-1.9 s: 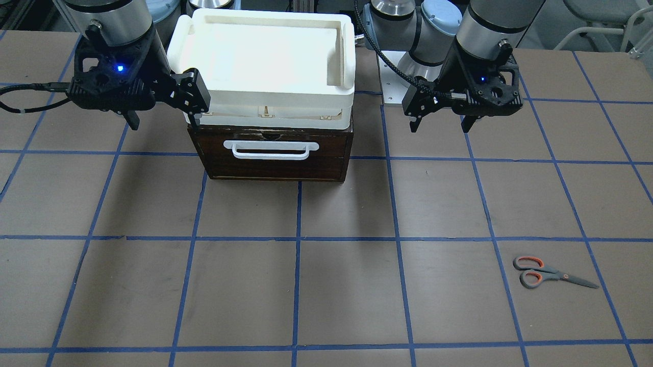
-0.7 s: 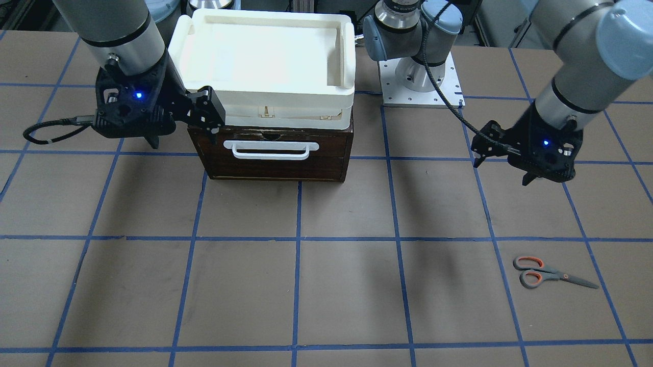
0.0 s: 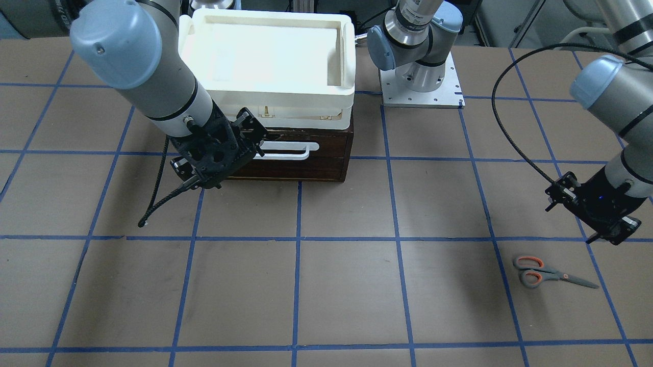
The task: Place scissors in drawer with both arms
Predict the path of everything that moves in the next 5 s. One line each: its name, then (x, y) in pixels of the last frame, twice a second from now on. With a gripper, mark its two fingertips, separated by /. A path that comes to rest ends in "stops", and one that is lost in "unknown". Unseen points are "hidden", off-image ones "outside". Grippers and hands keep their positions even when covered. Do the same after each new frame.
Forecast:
robot's left gripper: (584, 240)/(547, 211) (597, 264)/(566, 232) (577, 280)/(558, 245) (561, 286)/(551, 253) (556, 287)/(549, 257) (552, 283)/(547, 262) (548, 279)/(545, 268) (549, 280)/(546, 268) (551, 280)/(548, 268) (553, 280)/(549, 268) (557, 280)/(553, 268)
robot's right gripper: (257, 151)/(218, 180) (271, 138)/(257, 178) (265, 146)/(267, 183) (262, 146)/(265, 182) (262, 141)/(263, 177) (262, 140)/(263, 175) (263, 142)/(263, 175) (263, 147)/(263, 170) (263, 155)/(263, 175) (260, 164)/(260, 183) (263, 180)/(263, 199)

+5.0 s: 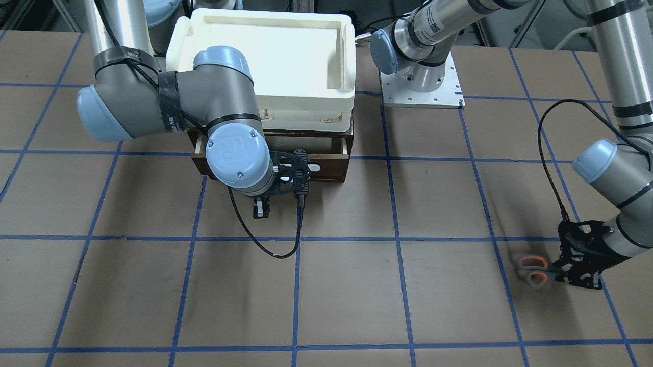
orange-handled scissors: (553, 271) (542, 262) (532, 254) (522, 245) (517, 240) (513, 236) (509, 234) (495, 226) (457, 212) (418, 198) (380, 187)
wooden drawer with white handle: (273, 147) (273, 155) (273, 162) (272, 169) (272, 175) (271, 179) stops
robot's left gripper: (557, 280)/(553, 268) (553, 275)/(549, 262) (541, 266)/(537, 253) (526, 254)/(523, 241) (524, 247)/(521, 233) (520, 244)/(517, 231) (510, 241)/(507, 227) (505, 237)/(502, 223) (483, 226)/(479, 212) (441, 209)/(437, 195) (374, 186)/(372, 173)
robot's right gripper: (263, 179)/(263, 199) (263, 191)/(263, 211) (264, 201)/(264, 221) (264, 211)/(264, 231) (264, 218)/(265, 238) (266, 227)/(266, 248) (263, 230)/(263, 253) (258, 218)/(256, 259) (237, 199)/(230, 246) (200, 152)/(164, 192) (191, 98)/(136, 117)

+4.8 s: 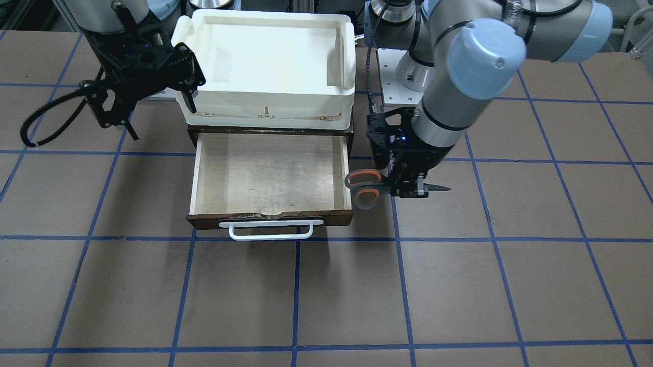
orange-handled scissors: (392, 189) (355, 184) (318, 179) (288, 176) (281, 178) (277, 183) stops
robot's left gripper: (396, 194)/(394, 180) (337, 177)/(336, 164) (302, 177)/(302, 164) (289, 180)/(290, 167) (281, 183)/(282, 171) (277, 185)/(278, 173) (276, 190)/(278, 167) (283, 184)/(285, 149) (321, 176)/(316, 139) (409, 172)/(384, 133) (445, 160)/(399, 134)
robot's right gripper: (190, 112)/(138, 138) (197, 90)/(140, 94) (195, 93)/(139, 91) stops

